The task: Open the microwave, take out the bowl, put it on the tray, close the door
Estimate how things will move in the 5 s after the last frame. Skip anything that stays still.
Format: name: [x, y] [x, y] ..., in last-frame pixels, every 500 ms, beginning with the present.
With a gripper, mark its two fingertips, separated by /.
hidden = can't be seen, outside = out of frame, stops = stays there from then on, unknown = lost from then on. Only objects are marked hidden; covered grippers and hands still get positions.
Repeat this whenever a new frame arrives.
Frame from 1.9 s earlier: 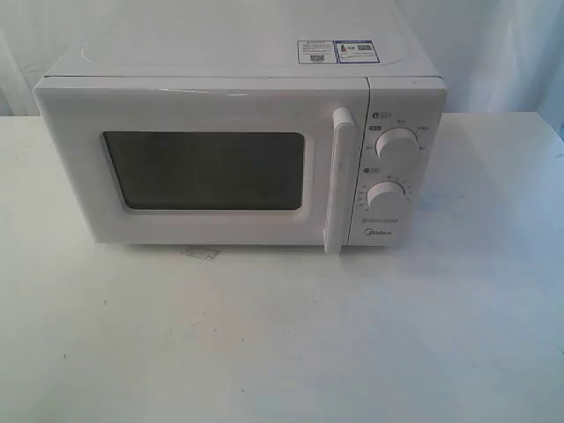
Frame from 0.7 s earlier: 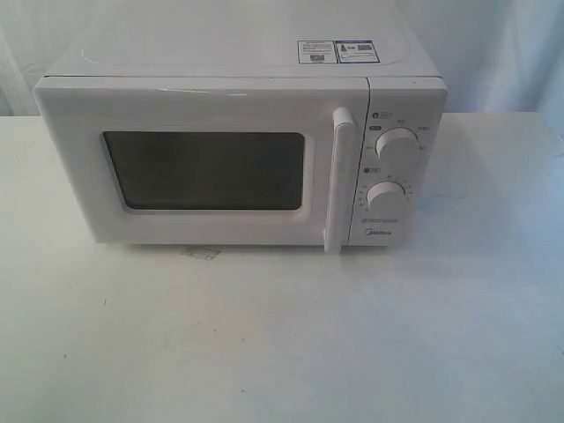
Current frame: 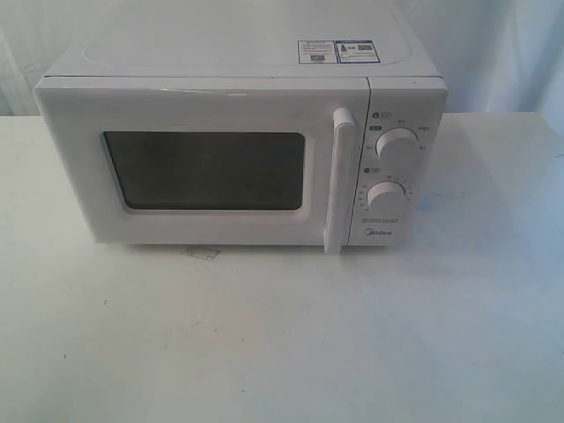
robot's right gripper: outside [526, 220]/[526, 220] [451, 212]/[451, 212] [377, 174]/[377, 174] [355, 200]/[361, 195] [332, 204]/[362, 180] [320, 202]/[345, 179] [322, 205]/[345, 180] [323, 199]/[345, 175] [322, 196]/[343, 175] [321, 195]/[341, 174]

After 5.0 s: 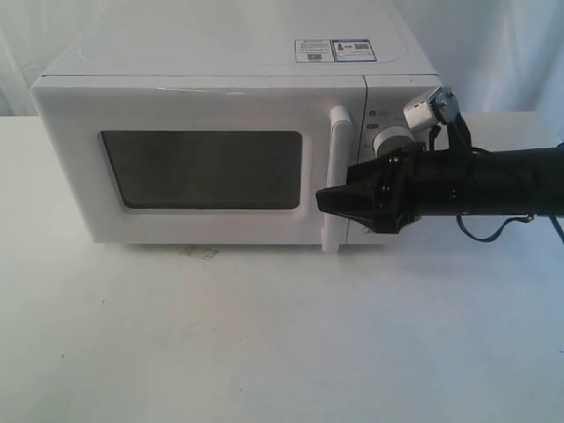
robot's right gripper: [321, 195]/[341, 174] [320, 197]/[342, 175] [330, 172]/[330, 171] [350, 199]/[351, 198] [350, 207]/[359, 193] [343, 210]/[360, 180] [331, 222]/[350, 189] [327, 207]/[348, 180] [319, 210]/[337, 187] [321, 205]/[336, 183] [321, 208]/[331, 190]

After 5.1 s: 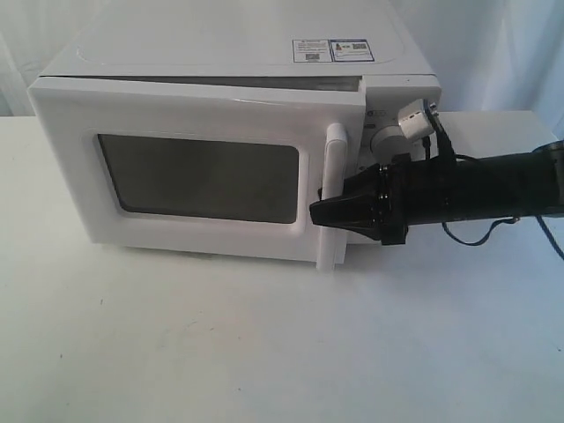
white microwave door: [204, 172] [203, 174] [203, 182] [199, 191] [199, 191] [186, 215] [140, 251] [95, 268] [64, 267] [56, 266] [55, 266]
robot's right gripper: [316, 210]/[324, 194] [318, 212]/[322, 204] [323, 232]/[328, 222] [333, 268]/[341, 239] [398, 185]/[399, 185] [324, 231]/[324, 231] [252, 319]/[252, 319] [147, 403]/[147, 403] [212, 319]/[212, 319] [237, 287]/[241, 256] [225, 236]/[224, 204]

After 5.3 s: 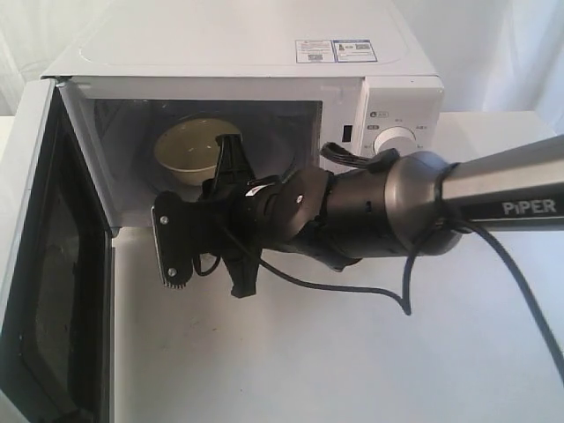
cream plastic bowl: [198, 151] [198, 151] [198, 151] [198, 149] [197, 148] [196, 146] [200, 163] [203, 179] [226, 176] [307, 197] [395, 214]
robot's right gripper: [220, 225]/[217, 195] [204, 203]/[202, 162] [207, 195]/[204, 156] [196, 185]/[196, 146] [203, 189]/[203, 152] [212, 186]/[211, 166] [211, 167]/[211, 164] [218, 196]/[218, 193] [224, 226]/[225, 222] [295, 252]/[296, 247] [387, 260]/[390, 256]

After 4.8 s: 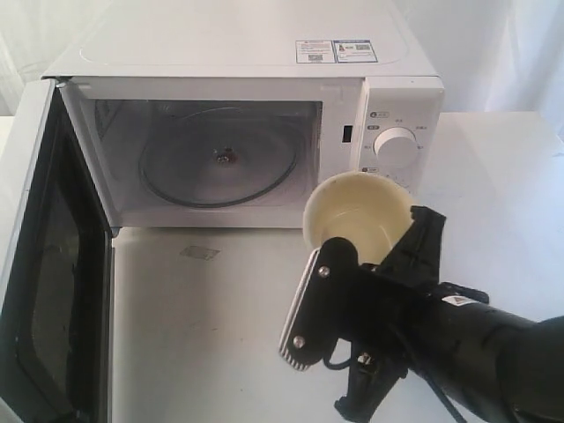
cream plastic bowl: [363, 226] [378, 233] [334, 280] [362, 301] [407, 315] [418, 315] [429, 315] [417, 320] [413, 327] [414, 332] [414, 332]
robot's right gripper: [353, 280]/[355, 276] [354, 288]/[357, 284] [302, 367]/[304, 362] [324, 335]/[326, 330] [396, 369]/[396, 364] [413, 342]/[413, 337] [435, 370]/[435, 365] [412, 370]/[412, 366] [418, 388]/[418, 383] [417, 387]/[418, 382] [410, 387]/[412, 371]

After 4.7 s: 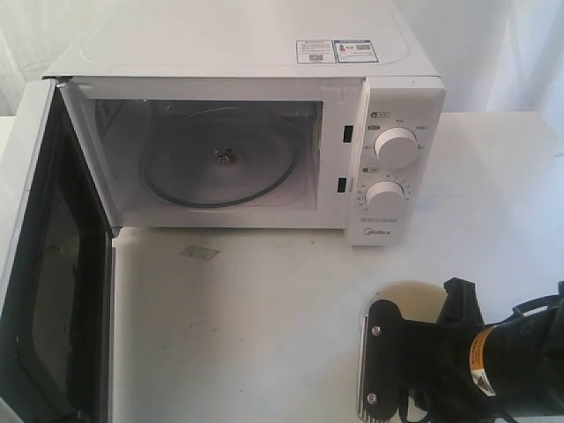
robot's right gripper: [417, 387]/[418, 383] [408, 387]/[410, 369] [403, 392]/[407, 354] [390, 344]/[397, 307] [413, 229]/[439, 200] [507, 162]/[507, 162] outside [553, 212]/[553, 212] [550, 219]/[550, 219] [550, 219]/[550, 219] outside

